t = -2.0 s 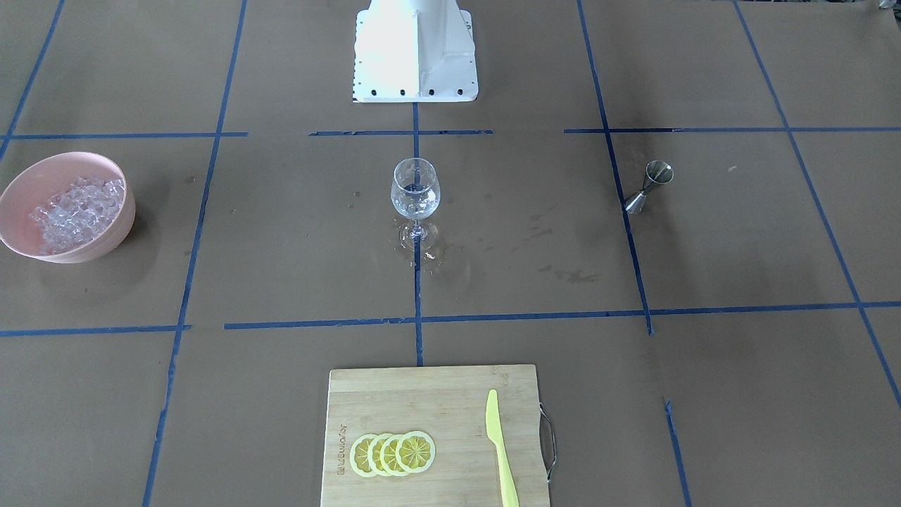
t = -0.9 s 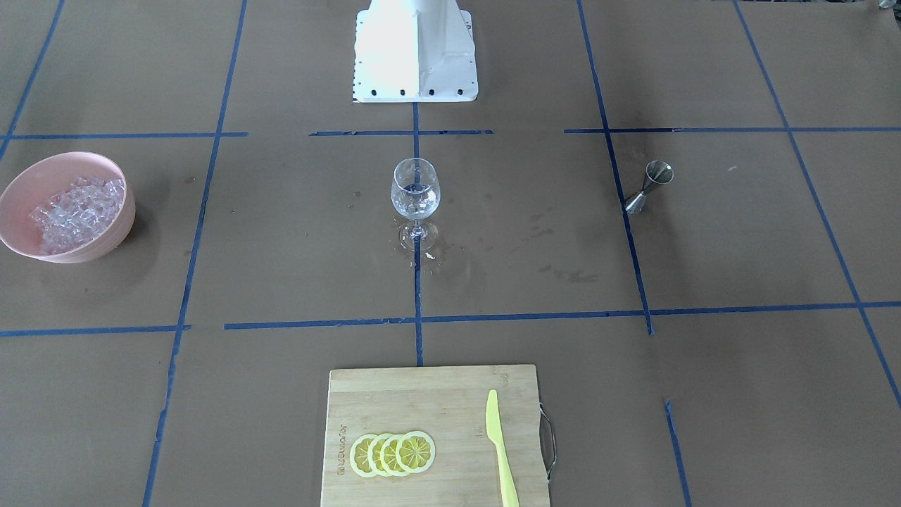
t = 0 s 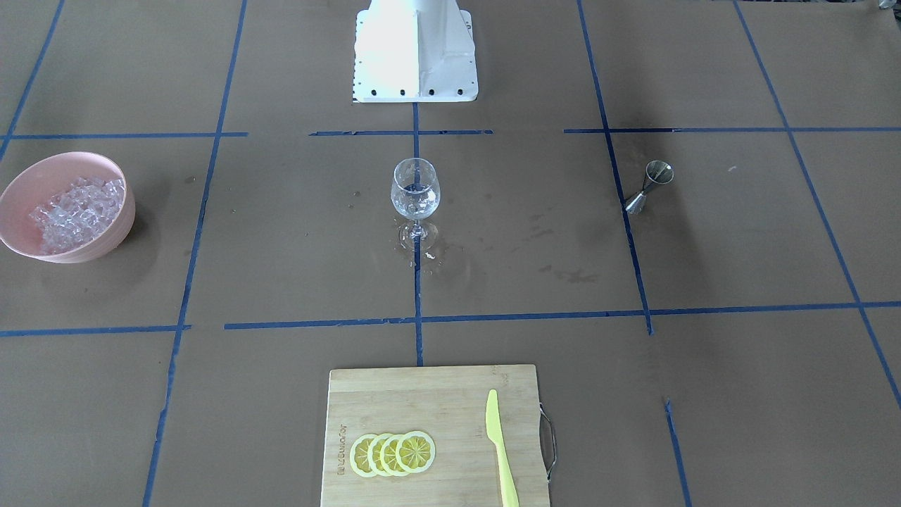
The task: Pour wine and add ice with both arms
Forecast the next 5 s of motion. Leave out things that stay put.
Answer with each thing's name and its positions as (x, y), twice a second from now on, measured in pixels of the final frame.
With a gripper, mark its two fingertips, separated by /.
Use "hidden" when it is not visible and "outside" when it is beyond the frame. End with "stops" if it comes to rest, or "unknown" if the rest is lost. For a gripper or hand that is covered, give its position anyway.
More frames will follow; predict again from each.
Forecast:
robot's left gripper: outside outside/(898, 149) (850, 192)/(786, 167) (764, 199)/(707, 184) (717, 184)/(663, 175) (702, 179)/(650, 173) (682, 185)/(633, 180) (674, 196)/(630, 192) (661, 198)/(633, 196) (653, 198)/(634, 196) (651, 197)/(640, 196)

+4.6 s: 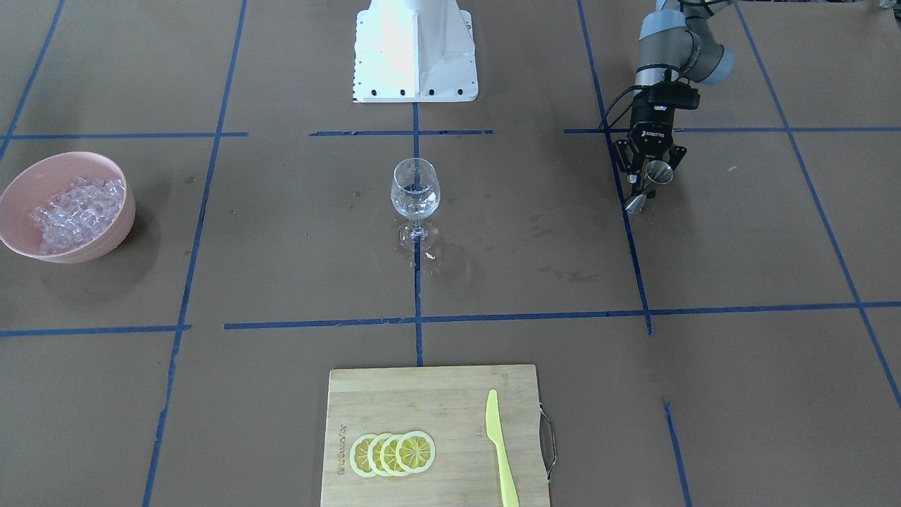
steel jigger: (649, 186) (651, 184) (650, 181) (635, 174) (591, 177) (541, 179) (491, 181) (467, 179) (466, 178) (463, 175) (460, 170)
robot's left gripper: (652, 198)/(634, 196) (652, 197)/(641, 196) (654, 194)/(643, 193) (638, 185)/(626, 183) (595, 194)/(584, 190) (545, 202)/(532, 198) (493, 199)/(480, 196) (476, 194)/(465, 193) (473, 190)/(464, 191) (474, 187)/(468, 190) (471, 180)/(467, 184)

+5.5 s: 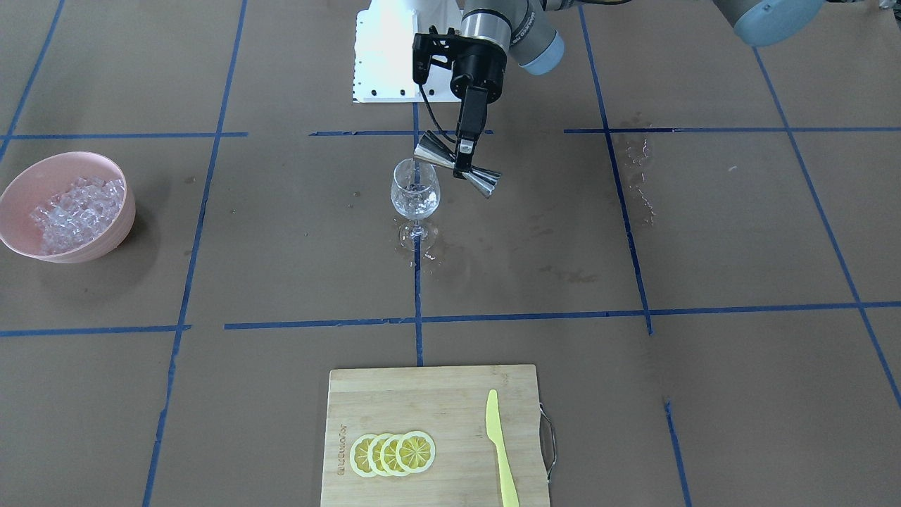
steel jigger: (458, 165) (460, 161) (462, 158) (471, 140) (491, 128) (560, 125) (622, 120) (652, 116) (665, 125) (677, 136) (677, 165)
robot's left gripper: (464, 173)/(462, 179) (465, 171)/(466, 177) (467, 165)/(469, 172) (470, 148)/(469, 156) (499, 137)/(494, 145) (568, 133)/(561, 141) (628, 128)/(620, 134) (659, 116)/(647, 116) (668, 132)/(656, 127) (674, 152)/(663, 146) (674, 181)/(662, 176)

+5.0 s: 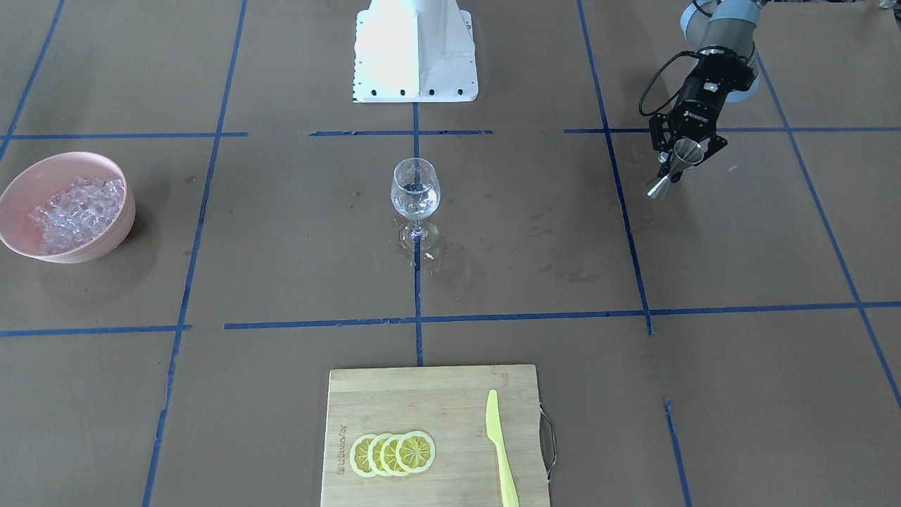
steel jigger: (677, 166) (662, 178) (655, 184) stops
robot's left gripper: (673, 182)/(662, 177) (660, 195)/(649, 191) (648, 197)/(637, 193) (647, 199)/(637, 195) (649, 200)/(639, 196) (651, 201)/(640, 197) (660, 202)/(632, 191) (676, 200)/(631, 182) (696, 200)/(647, 182) (741, 221)/(685, 200) (872, 270)/(797, 249)

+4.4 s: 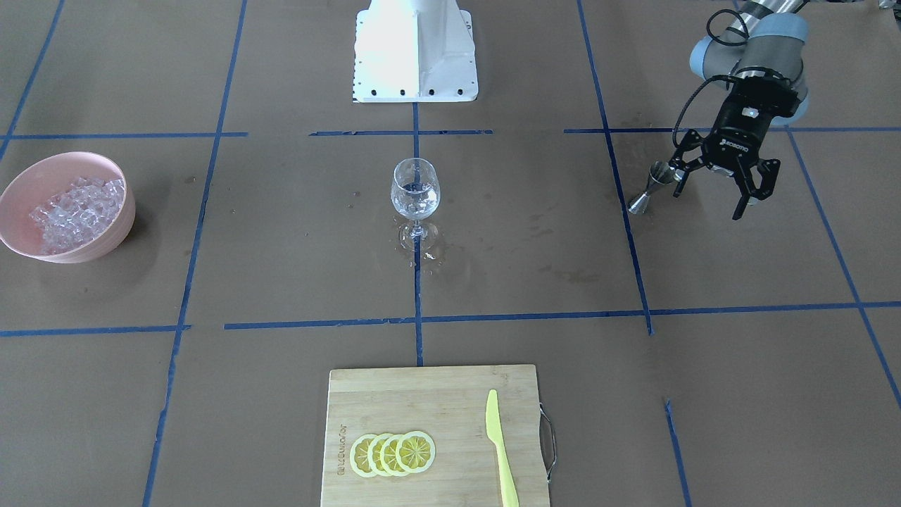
robot's left gripper: (734, 217)/(679, 197) (853, 265)/(780, 244) outside outside outside outside stops
robot's right gripper: outside outside outside outside outside outside outside (35, 169)/outside (80, 181)/(23, 201) (81, 194)/(27, 220) (79, 204)/(30, 230)

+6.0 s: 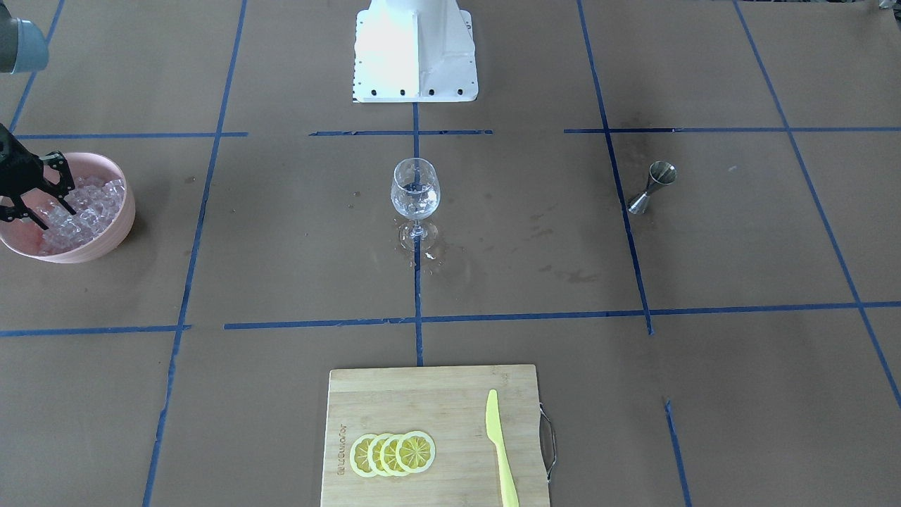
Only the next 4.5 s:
clear ice cube: (59, 218) (64, 208) (99, 195) (212, 171) (310, 155) (369, 160) (413, 169) (415, 188) (415, 197) (415, 197)
robot's right gripper: (76, 215)/(51, 228) (75, 216)/(61, 223) (89, 192)/(74, 201) (206, 175)/(190, 182) (338, 154)/(322, 159) (411, 160)/(395, 163) (427, 170)/(410, 172) (438, 164)/(408, 169) (446, 156)/(385, 166) (359, 194)/(295, 208)

